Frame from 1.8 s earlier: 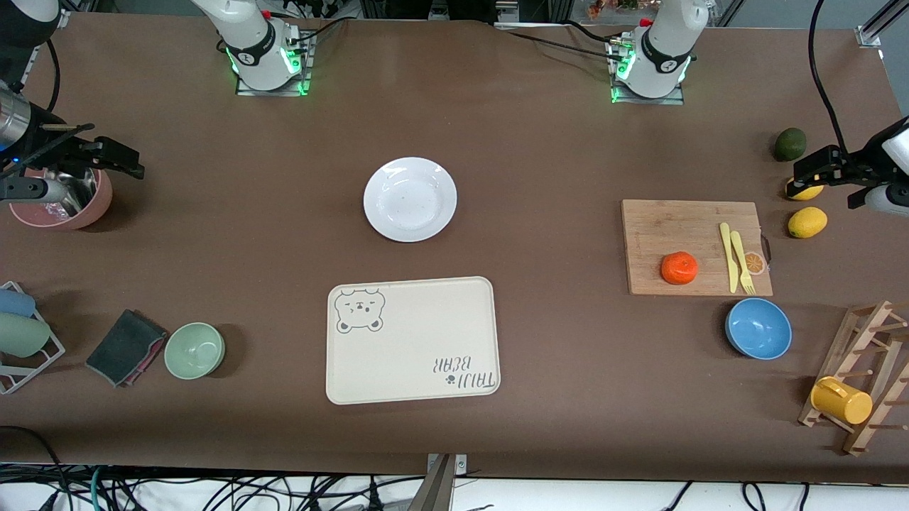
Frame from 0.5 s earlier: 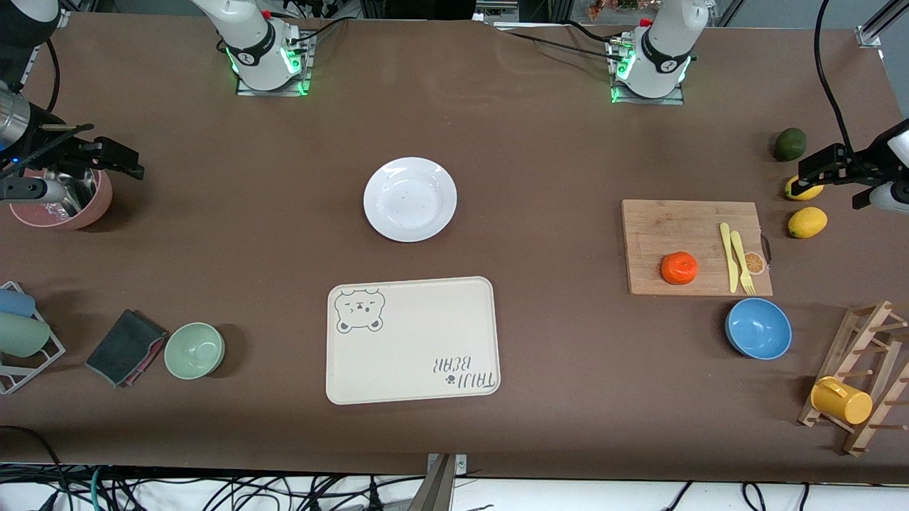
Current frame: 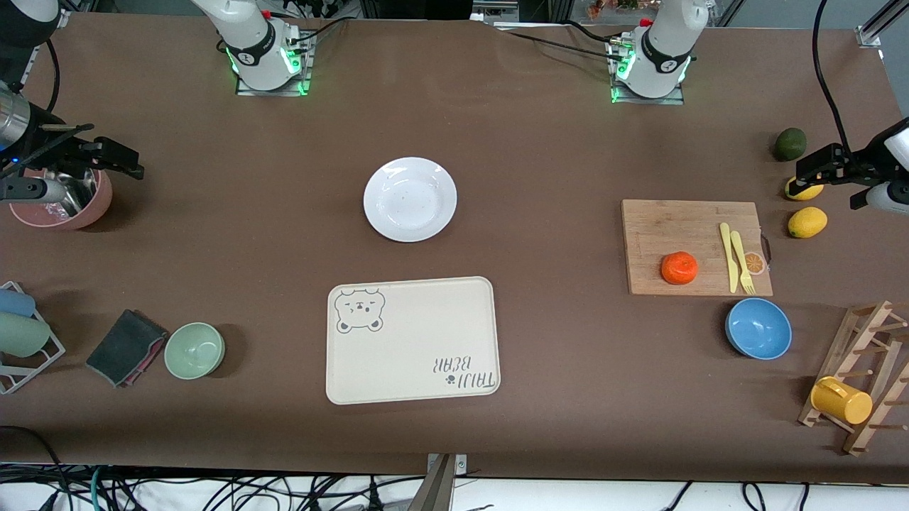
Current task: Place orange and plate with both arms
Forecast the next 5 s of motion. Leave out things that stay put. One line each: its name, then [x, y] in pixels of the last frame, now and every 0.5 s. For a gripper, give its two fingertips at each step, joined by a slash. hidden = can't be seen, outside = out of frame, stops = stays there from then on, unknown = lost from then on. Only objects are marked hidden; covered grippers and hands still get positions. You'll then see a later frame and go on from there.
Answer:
robot's left gripper: [793, 190]/[850, 202] [792, 190]/[849, 202] [792, 190]/[849, 202] [792, 190]/[849, 202] [792, 190]/[849, 203] [790, 193]/[846, 205] [771, 215]/[823, 226] [755, 256]/[804, 265] [718, 267]/[763, 274] [676, 257]/[718, 259] [665, 253]/[704, 254]

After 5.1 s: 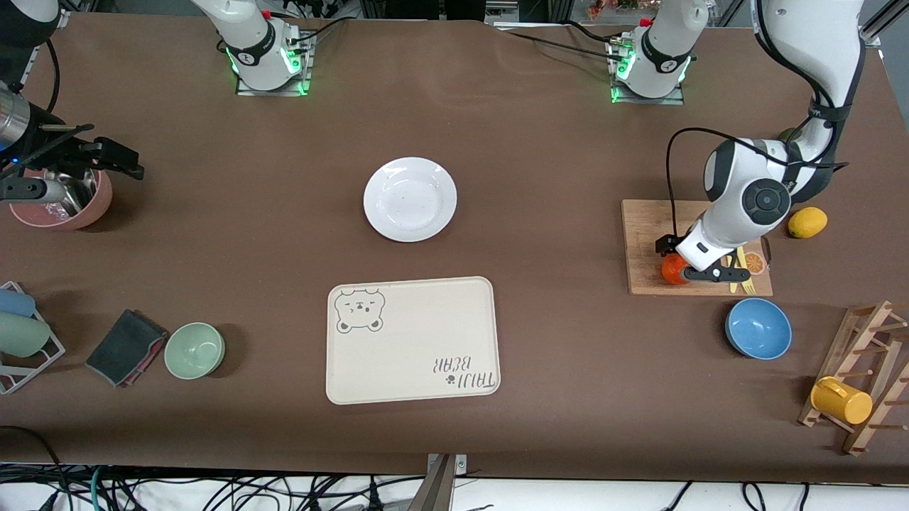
orange: [679, 268] [679, 268] [676, 268] [679, 271] [681, 273] [658, 263] hidden hidden [411, 190] hidden [411, 196]
robot's left gripper: [664, 253]/[703, 254] [661, 253]/[699, 254] [659, 259]/[695, 259] [658, 261]/[685, 261] [663, 265]/[690, 265] [642, 249]/[671, 246] [532, 214]/[558, 205] [442, 192]/[465, 181] [396, 183]/[419, 174] [391, 192]/[419, 181] [406, 205]/[442, 190]

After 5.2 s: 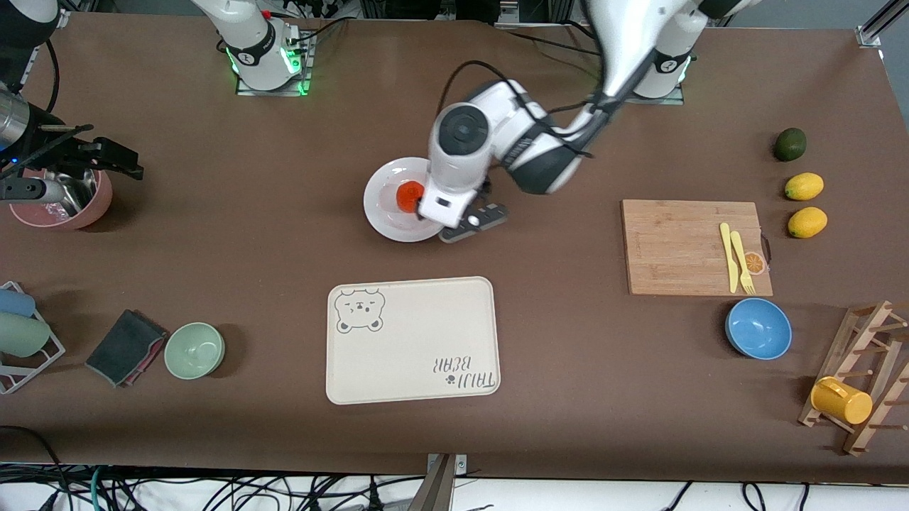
robot's left gripper: [431, 215]/[469, 200] [552, 270]/[594, 262] [661, 290]/[703, 292] [699, 274]/[744, 277] [732, 216]/[786, 219] [772, 171]/[831, 176] [792, 178]/[853, 183] [793, 177]/[855, 182] [787, 172]/[848, 180] stops
robot's right gripper: [86, 174]/[139, 174] [86, 174]/[139, 174] [97, 181]/[148, 181] [126, 188]/[176, 182] [207, 210]/[246, 201] [292, 220]/[325, 215] [325, 212]/[350, 205] [342, 213]/[364, 204] [356, 215]/[377, 206] [364, 213]/[385, 204] [361, 202]/[381, 194]

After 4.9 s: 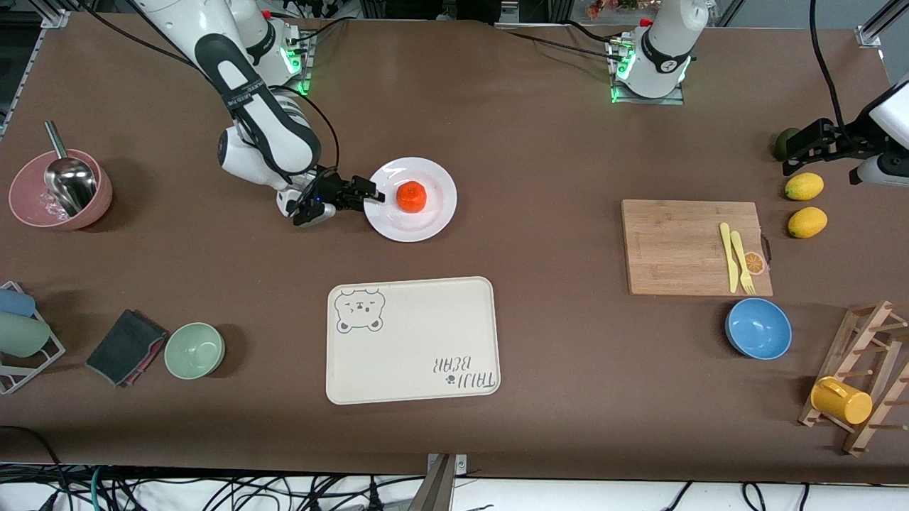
white plate: [411, 199] [411, 199] [411, 199] [411, 199] [411, 199] [412, 199] [412, 199] [412, 198] [413, 197] [415, 200] [413, 217]
robot's left gripper: [787, 170]/[849, 178] [777, 169]/[838, 178] [778, 169]/[840, 178] [777, 172]/[839, 182] [786, 173]/[847, 181] [815, 154]/[877, 159] [812, 152]/[874, 157] [808, 147]/[870, 153] stops

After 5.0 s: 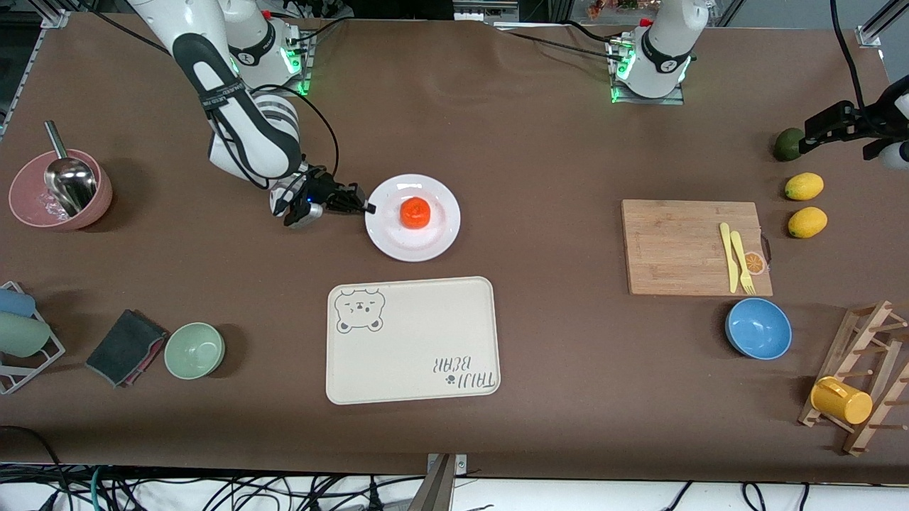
orange: [415, 213] [419, 263] [420, 296] [421, 311] stops
white plate: [413, 217] [412, 267] [412, 300] [413, 315] stops
robot's right gripper: [373, 211]/[374, 211] [373, 252]/[374, 252] [371, 282]/[372, 282] [373, 298]/[374, 298] [372, 301]/[373, 301] [349, 302]/[363, 301] [298, 301]/[320, 289] [177, 251]/[214, 238] [115, 216]/[163, 210] stops

